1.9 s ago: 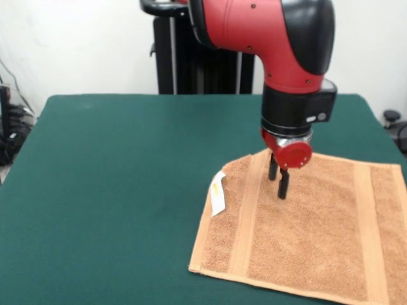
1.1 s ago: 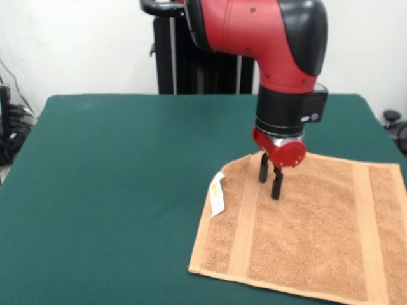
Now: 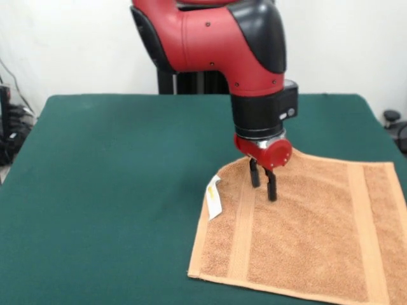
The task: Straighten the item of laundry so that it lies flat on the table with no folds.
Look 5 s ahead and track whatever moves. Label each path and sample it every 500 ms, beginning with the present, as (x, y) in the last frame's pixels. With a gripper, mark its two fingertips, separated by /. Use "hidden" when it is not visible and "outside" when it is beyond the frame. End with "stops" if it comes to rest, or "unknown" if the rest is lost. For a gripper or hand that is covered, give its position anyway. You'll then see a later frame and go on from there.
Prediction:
orange towel: (309, 229) (309, 229) (308, 229) (303, 228) (294, 226) (265, 216) (245, 206) stops
gripper: (272, 199)/(259, 189) (273, 197)/(258, 189) (272, 196)/(256, 189) (270, 195)/(253, 189) (247, 196)/(232, 189) (205, 186)/(193, 178) (179, 170)/(169, 161) (174, 166)/(164, 157) (175, 164)/(165, 155) (175, 164)/(165, 157) (182, 166)/(170, 162)

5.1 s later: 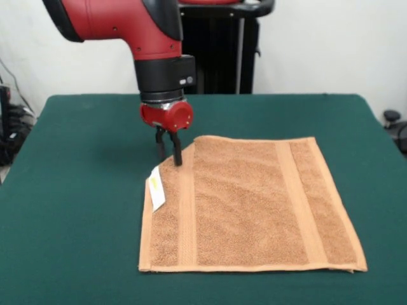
orange towel: (244, 205) (245, 204) (248, 204) (249, 204) (247, 203) (237, 197) (228, 190) stops
gripper: (179, 165)/(168, 161) (195, 168)/(182, 166) (206, 169)/(206, 169) (205, 169)/(205, 169) (198, 167)/(198, 167) (186, 151)/(186, 151) (179, 138)/(177, 136) (185, 142)/(172, 133) (187, 142)/(173, 133) (198, 142)/(184, 133) (227, 144)/(210, 136)

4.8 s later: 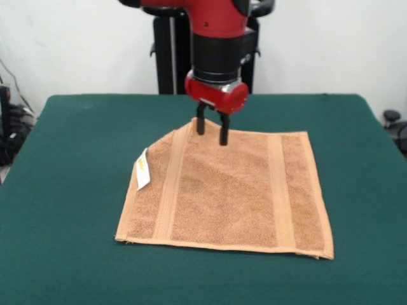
gripper: (217, 143)/(201, 135) (241, 147)/(223, 139) (244, 150)/(226, 143) (244, 150)/(225, 143) (253, 149)/(234, 141) (296, 140)/(274, 134) (323, 136)/(300, 129) (315, 140)/(292, 133) (306, 155)/(284, 147) (295, 163)/(274, 154) (272, 167)/(253, 157)

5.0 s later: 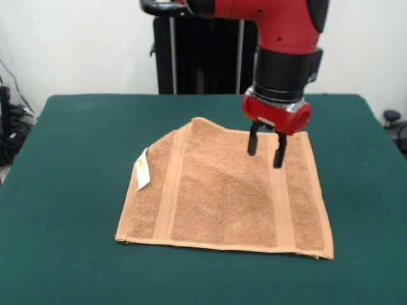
gripper: (273, 167)/(255, 157) (247, 166)/(230, 155) (224, 167)/(209, 155) (180, 160)/(168, 149) (181, 150)/(170, 140) (177, 133)/(168, 122) (190, 116)/(181, 106) (204, 111)/(195, 102) (212, 109)/(202, 101) (217, 113)/(207, 104) (229, 117)/(218, 108)

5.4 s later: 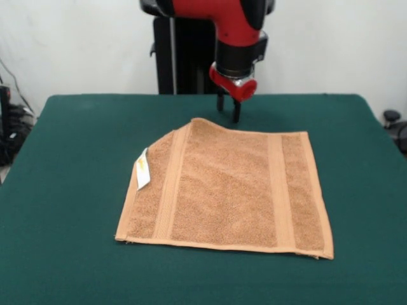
gripper: (234, 121)/(223, 111) (229, 123)/(219, 114) (227, 124)/(215, 114) (223, 124)/(211, 113) (220, 125)/(208, 114) (219, 125)/(207, 114) (218, 126)/(205, 115) (217, 126)/(203, 116) (216, 126)/(202, 117) stops

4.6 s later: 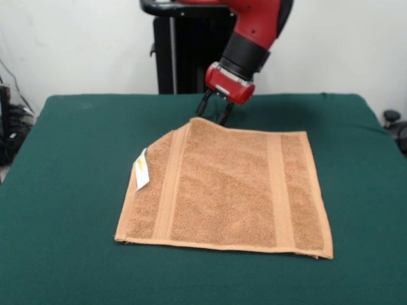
orange towel: (226, 190) (226, 190) (225, 189) (225, 189) (220, 188) (208, 183) (202, 183) (193, 185) (186, 187) (181, 189) (183, 199)
gripper: (215, 126)/(201, 116) (214, 126)/(200, 116) (212, 126)/(198, 115) (210, 125)/(197, 112) (193, 126)/(181, 113) (146, 120)/(135, 104) (139, 121)/(127, 106) (128, 120)/(115, 104) (118, 118)/(104, 101) (107, 113)/(92, 97) (119, 90)/(102, 72)

